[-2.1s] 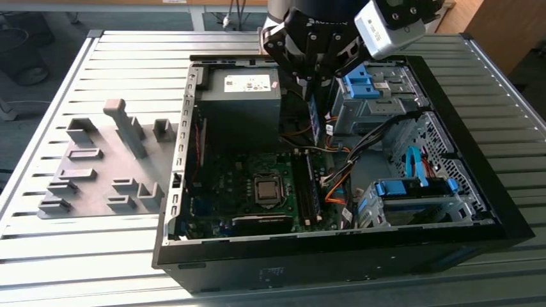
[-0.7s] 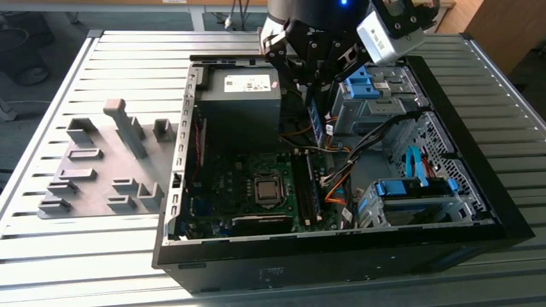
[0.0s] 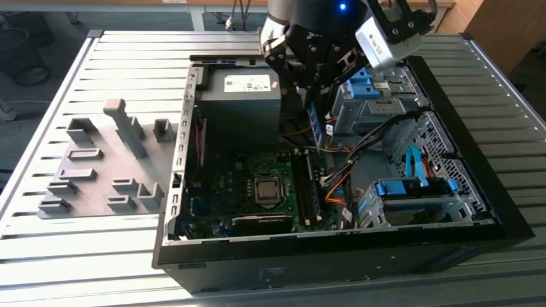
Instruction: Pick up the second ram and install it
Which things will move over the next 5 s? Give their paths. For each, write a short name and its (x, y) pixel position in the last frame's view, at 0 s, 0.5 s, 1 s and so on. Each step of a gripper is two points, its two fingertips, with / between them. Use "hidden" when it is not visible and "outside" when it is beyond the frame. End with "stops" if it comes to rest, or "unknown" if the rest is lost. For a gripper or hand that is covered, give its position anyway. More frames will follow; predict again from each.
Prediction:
blue RAM stick: (314, 121) (313, 123) (313, 124) (312, 126) (311, 130) (311, 133) (311, 135) (310, 137) (310, 139) (309, 142) (309, 146)
gripper: (309, 107)/(306, 107) (308, 109)/(306, 109) (308, 111)/(305, 111) (308, 112)/(305, 112) (307, 115)/(304, 115) (306, 118)/(303, 118) (306, 120)/(303, 120) (306, 122)/(303, 122) (305, 125)/(303, 125) (305, 127)/(302, 127) (305, 130)/(302, 130)

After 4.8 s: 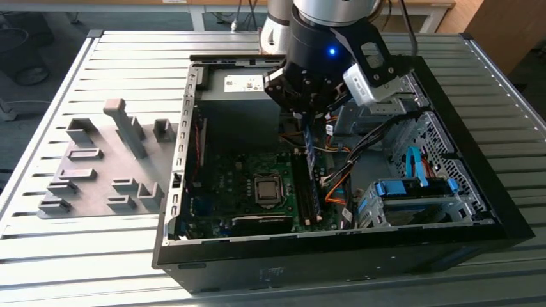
blue RAM stick: (309, 144) (308, 148) (308, 152) (307, 155) (306, 158) (305, 160) (306, 161) (306, 162) (306, 163) (306, 166) (305, 169)
gripper: (305, 129)/(302, 129) (305, 131)/(302, 131) (304, 135)/(301, 135) (303, 138)/(301, 139) (302, 142)/(300, 142) (302, 144)/(299, 144) (302, 144)/(300, 144) (302, 144)/(300, 145) (302, 146)/(300, 146) (301, 151)/(299, 151) (302, 153)/(299, 153)

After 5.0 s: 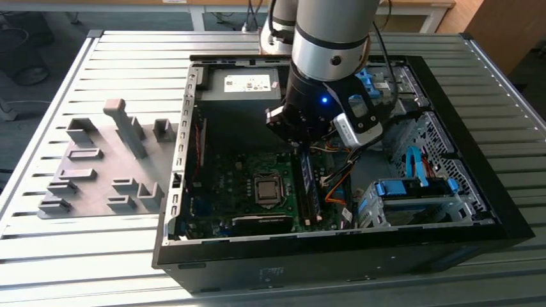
gripper: (302, 153)/(299, 153) (301, 155)/(299, 155) (301, 156)/(299, 156) (301, 158)/(299, 158) (301, 160)/(299, 160) (301, 161)/(299, 162) (301, 163)/(299, 163) (301, 163)/(299, 163) (301, 164)/(299, 164) stops

